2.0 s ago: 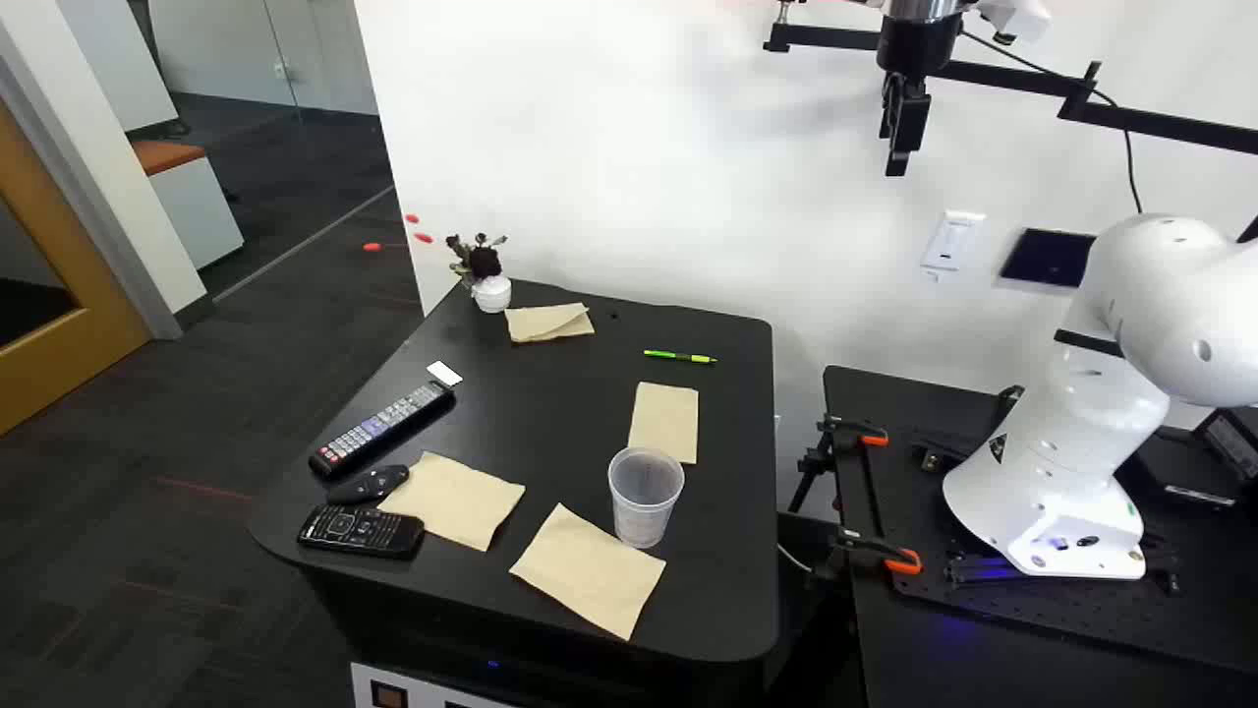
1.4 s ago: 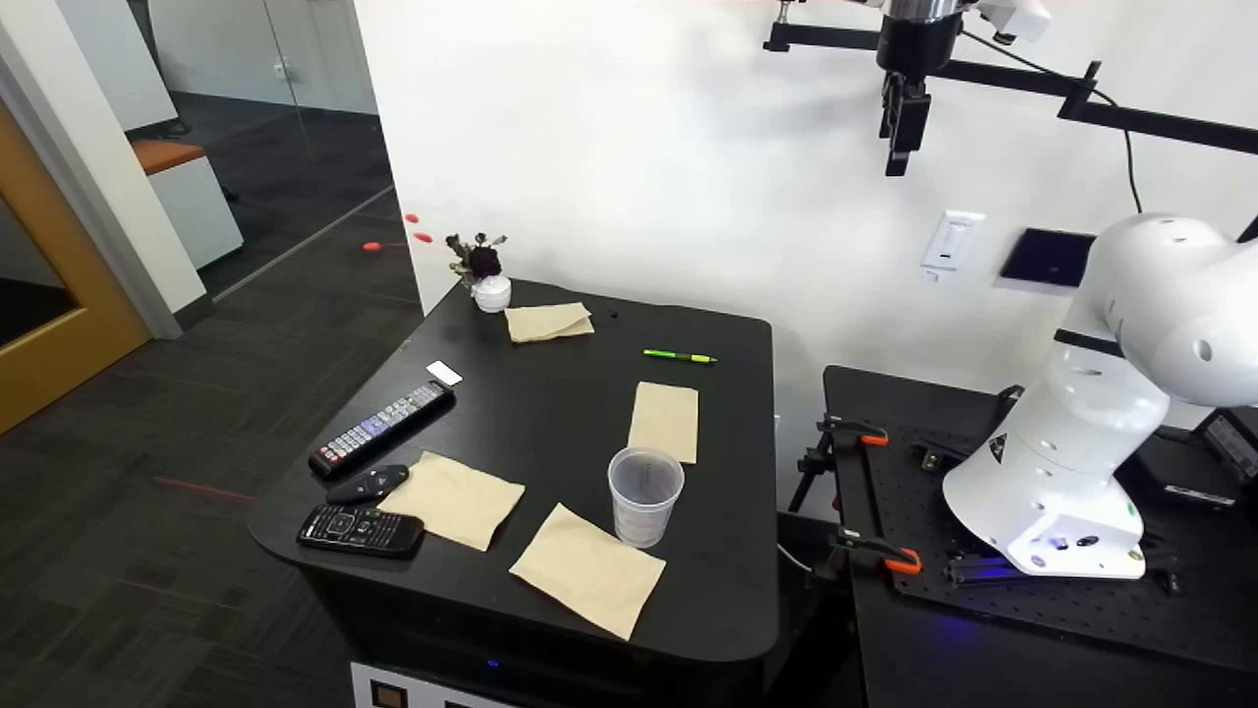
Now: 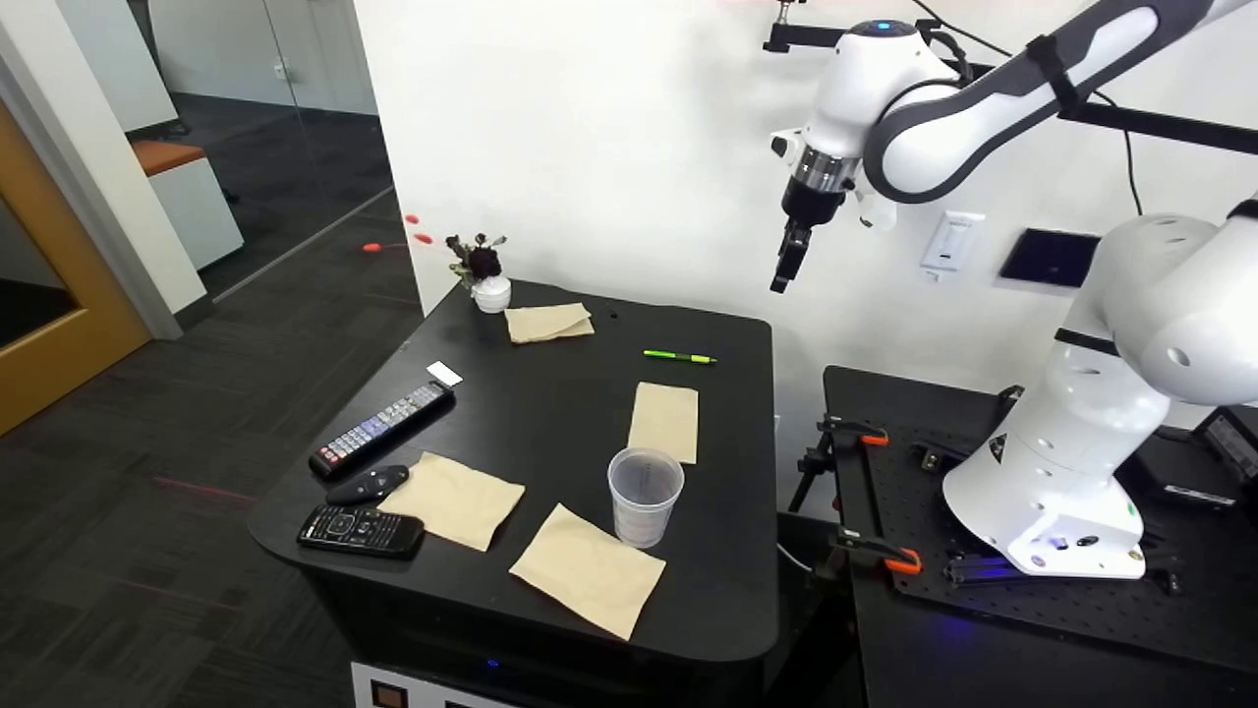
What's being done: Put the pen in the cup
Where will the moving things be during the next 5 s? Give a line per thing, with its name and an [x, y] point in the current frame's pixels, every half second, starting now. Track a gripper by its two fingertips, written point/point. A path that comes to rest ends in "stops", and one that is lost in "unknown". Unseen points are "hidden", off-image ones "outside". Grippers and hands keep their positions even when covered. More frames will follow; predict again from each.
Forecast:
green pen: [680, 356] [680, 356] [680, 356] [680, 356] [680, 356] [680, 356] [680, 356] [680, 355] [678, 348] [657, 345] [616, 322]
gripper: [783, 256]/[777, 288] [782, 252]/[775, 284] [763, 283]/[755, 313] [749, 313]/[744, 342] [724, 321]/[722, 350] [695, 330]/[694, 360] [677, 328]/[675, 359] [673, 337]/[672, 355] [669, 344]/[668, 349] [647, 342]/[647, 347] [600, 316]/[599, 321]

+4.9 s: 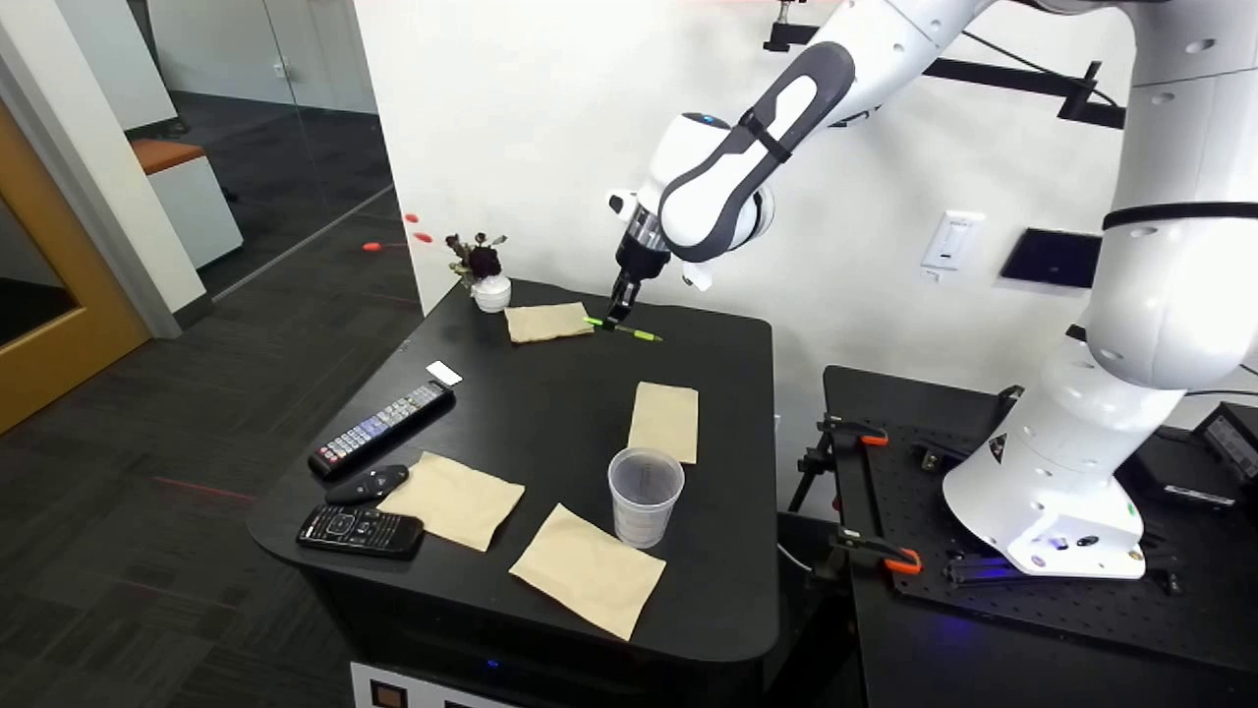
green pen: [623, 328] [595, 304] [581, 312] [566, 321] [552, 330] [532, 343] [567, 348] [605, 352] [601, 350] [618, 368] [639, 388]
gripper: [611, 323]/[610, 328] [581, 297]/[581, 303] [577, 278]/[577, 284] [578, 285]/[578, 291] [535, 321]/[536, 326] [512, 334]/[517, 338] [560, 335]/[572, 336] [589, 345]/[603, 345] [587, 342]/[601, 344] [606, 363]/[621, 366] [630, 386]/[646, 389]

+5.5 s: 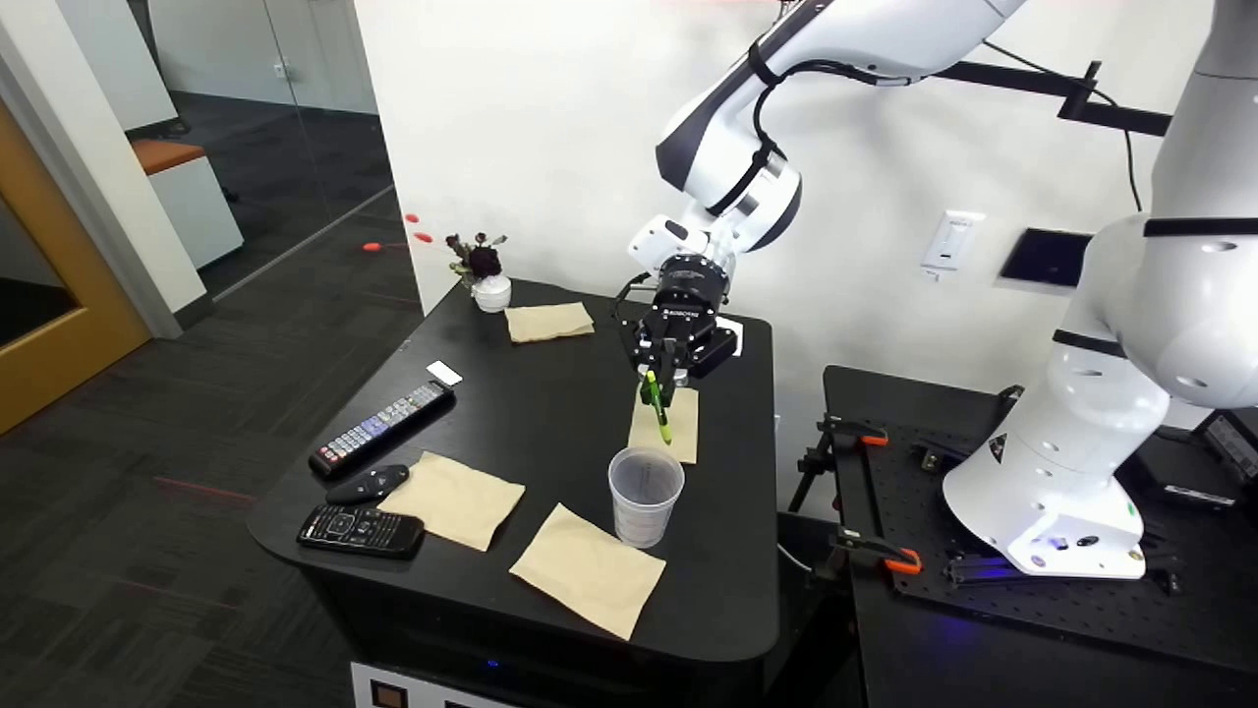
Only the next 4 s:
green pen: [658, 407] [663, 425] [649, 421] [650, 430] [651, 438] [652, 448] [647, 468] [642, 488] [639, 500]
gripper: [647, 401]/[662, 403] [656, 419]/[670, 422] [640, 414]/[654, 418] [637, 417]/[651, 421] [639, 428]/[653, 432] [645, 443]/[658, 446] [652, 455]/[664, 458] [638, 458]/[683, 470] [622, 442]/[691, 460]

